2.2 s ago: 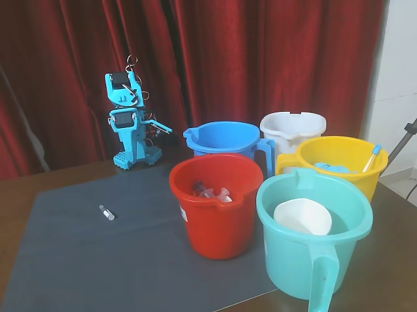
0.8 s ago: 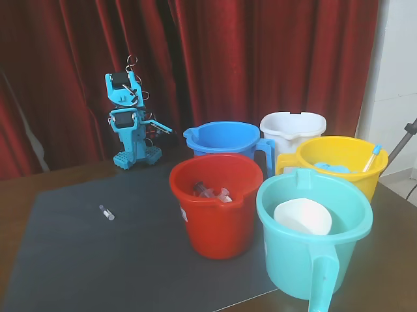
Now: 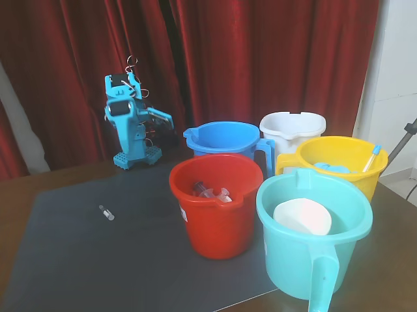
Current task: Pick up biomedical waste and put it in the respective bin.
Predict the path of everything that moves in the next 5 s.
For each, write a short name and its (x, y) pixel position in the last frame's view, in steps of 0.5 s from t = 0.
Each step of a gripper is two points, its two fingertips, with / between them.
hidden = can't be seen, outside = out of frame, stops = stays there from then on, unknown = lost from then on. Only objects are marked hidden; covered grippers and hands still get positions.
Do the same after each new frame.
gripper: (128, 156)/(128, 156) (98, 143)/(98, 143) (98, 171)/(98, 171) (90, 182)/(90, 182) (107, 191)/(82, 199) (106, 198)/(81, 206) (93, 199)/(70, 208) (100, 204)/(79, 214) (100, 206)/(85, 213) (109, 206)/(96, 212) (108, 213)/(96, 218)

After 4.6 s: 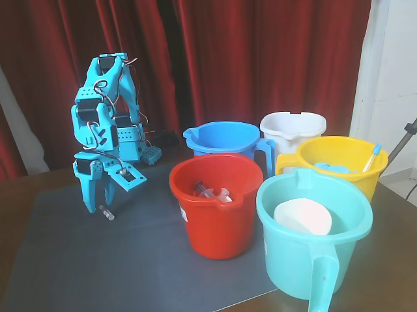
small glass ampoule with white label: (107, 213) (103, 214) (106, 213) (106, 213) (103, 214) (100, 215) stops
gripper: (108, 207)/(95, 213) (108, 213)/(97, 218) (108, 214)/(97, 219) (109, 215)/(97, 220) (103, 215)/(99, 216) (97, 215)/(90, 217) (95, 214)/(91, 215) (105, 215)/(93, 219) stops

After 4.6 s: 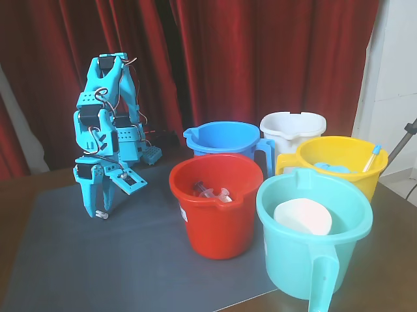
small glass ampoule with white label: (99, 214) (99, 214) (99, 214) (99, 214) (101, 213) (102, 177) (141, 125) (189, 115) (215, 128) (231, 140) hidden
gripper: (106, 213)/(95, 218) (107, 213)/(93, 218) (110, 216)/(96, 221) (115, 222)/(99, 230) (114, 222)/(111, 223) (102, 181)/(98, 182) (155, 105)/(152, 105) (221, 119)/(220, 120) (240, 132)/(239, 133) (240, 133)/(237, 136) (228, 101)/(225, 100)

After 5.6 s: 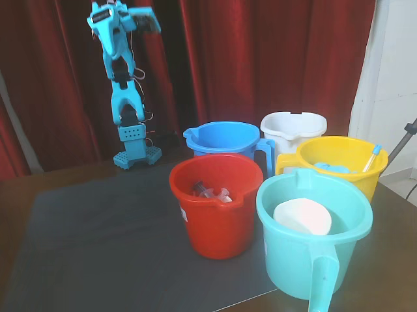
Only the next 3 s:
gripper: (116, 66)/(116, 66) (123, 117)/(123, 117) (129, 148)/(129, 148) (139, 161)/(139, 161) stops

